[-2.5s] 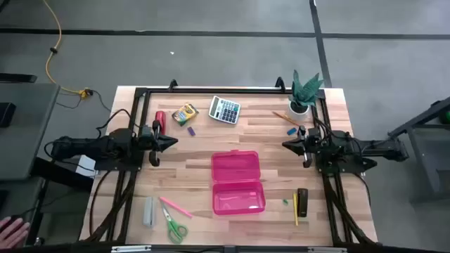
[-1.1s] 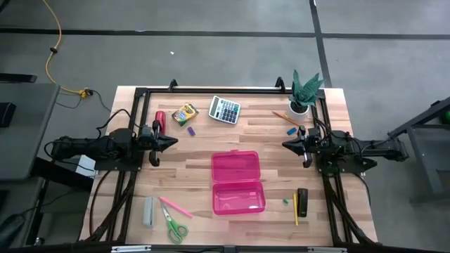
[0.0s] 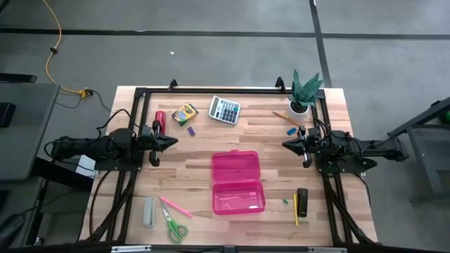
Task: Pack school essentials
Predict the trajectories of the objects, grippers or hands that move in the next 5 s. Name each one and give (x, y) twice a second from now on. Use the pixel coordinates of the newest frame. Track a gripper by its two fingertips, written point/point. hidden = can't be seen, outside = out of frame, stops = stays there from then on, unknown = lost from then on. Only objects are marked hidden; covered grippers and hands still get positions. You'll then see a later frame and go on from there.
robot's left gripper: (178, 141)/(178, 141) (178, 141)/(178, 141) (178, 141)/(178, 141) (178, 141)/(178, 141) (178, 141)/(178, 141) (174, 132)/(174, 133) (162, 118)/(162, 118) (163, 115)/(163, 115) stops
robot's right gripper: (282, 144)/(282, 144) (282, 144)/(282, 144) (282, 144)/(282, 144) (282, 144)/(282, 144) (285, 137)/(285, 137) (304, 113)/(304, 113) (291, 106)/(291, 106) (281, 106)/(283, 105) (283, 126)/(292, 127) (285, 126)/(294, 131) (288, 128)/(297, 133)

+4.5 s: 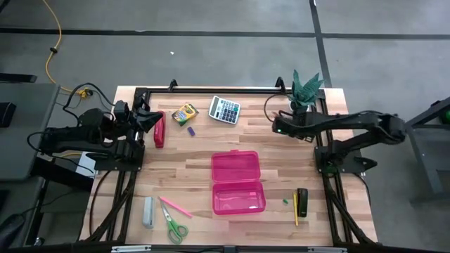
robot's right gripper: (285, 126)/(294, 131) (288, 128)/(297, 133) (288, 130)/(294, 135) (289, 131)/(292, 134) (285, 134)/(289, 136) (289, 136)/(293, 138) (292, 134)/(297, 137) (288, 129)/(295, 134) (290, 132)/(294, 135) (289, 133)/(292, 134) (260, 141)/(262, 141)

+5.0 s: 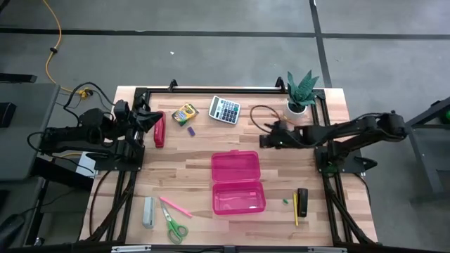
blue eraser: hidden (241, 134) (242, 131) (241, 164) (244, 189) (246, 197) stops
robot's left gripper: (163, 114)/(163, 114) (190, 127)/(190, 127) (200, 134)/(200, 134) (200, 132)/(200, 132) (200, 133)/(200, 133) (200, 134)/(200, 134) (200, 133)/(200, 133) (200, 137)/(200, 138) (200, 133)/(200, 139) (200, 131)/(200, 138) (201, 133)/(200, 144)
robot's right gripper: (260, 141)/(262, 141) (241, 137)/(241, 134) (242, 135)/(242, 133) (242, 164)/(241, 161) (245, 195)/(245, 192) (248, 203)/(249, 198) (248, 194)/(249, 185) (244, 154)/(248, 146) (240, 147)/(241, 137) (239, 141)/(241, 131) (239, 141)/(241, 132)

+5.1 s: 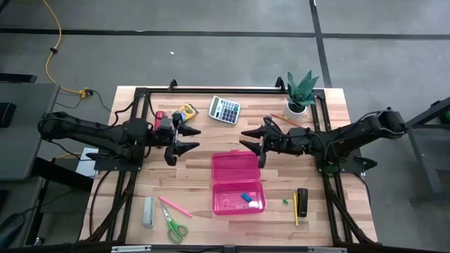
green-handled scissors: (174, 225) (174, 225) (174, 225) (174, 225) (174, 225) (174, 223) (179, 204) (190, 169) (200, 148) (211, 156) (223, 176)
pink pen: (176, 207) (176, 207) (176, 207) (176, 207) (176, 207) (184, 202) (203, 196) (211, 196) stops
robot's left gripper: (201, 133)/(199, 144) (195, 166)/(191, 178) (183, 219)/(175, 230) (188, 223)/(182, 234) (187, 220)/(182, 229) (183, 223)/(183, 223) (183, 218)/(183, 218) (195, 139)/(195, 140) (204, 136)/(204, 137) (209, 146)/(209, 146) (241, 181)/(241, 181)
robot's right gripper: (239, 141)/(241, 135) (239, 143)/(239, 142) (240, 143)/(240, 143) (240, 144)/(240, 144) (240, 144)/(240, 144) (240, 144)/(240, 144) (240, 144)/(240, 144) (240, 151)/(240, 151) (239, 149)/(239, 149) (239, 146)/(239, 146) (244, 126)/(244, 126)

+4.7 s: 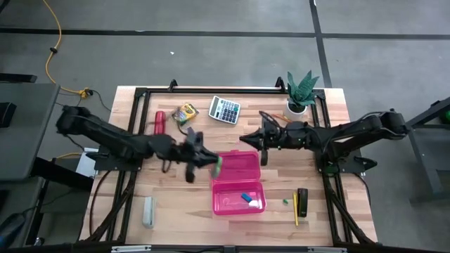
green-handled scissors: (217, 165) (227, 183) (237, 201) stops
pink pen: (212, 196) (210, 196) (207, 196) (194, 195) (189, 195) stops
robot's left gripper: (221, 160)/(221, 160) (250, 188)/(250, 188) (248, 194)/(248, 195) (245, 190)/(245, 196) (233, 158)/(232, 167) (197, 130)/(196, 137) (195, 129)/(194, 137) (198, 108)/(202, 112) (194, 93)/(198, 97) (184, 106)/(189, 108) (185, 116)/(190, 119)
robot's right gripper: (240, 137)/(240, 137) (246, 124)/(246, 124) stops

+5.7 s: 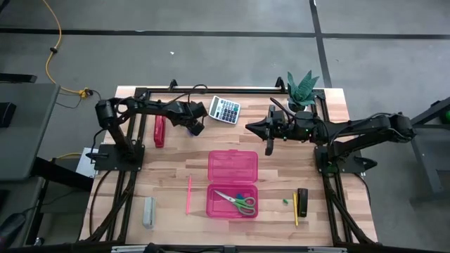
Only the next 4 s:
yellow crayon box: hidden hidden hidden (200, 106) (207, 123) (214, 140) (225, 177) (230, 192) (224, 197)
robot's left gripper: (185, 117)/(189, 121) (187, 118)/(187, 119) (191, 107)/(191, 107) (196, 108)/(196, 108) (202, 131)/(202, 131) (203, 134)/(203, 134) (218, 181)/(218, 181) (222, 195)/(222, 195) (217, 201)/(217, 201)
robot's right gripper: (245, 126)/(245, 126) (245, 126)/(245, 126) (245, 127)/(245, 127) (245, 127)/(245, 127) (245, 129)/(245, 129) (245, 130)/(245, 130) (249, 113)/(249, 113) (251, 104)/(251, 104) (251, 103)/(251, 103)

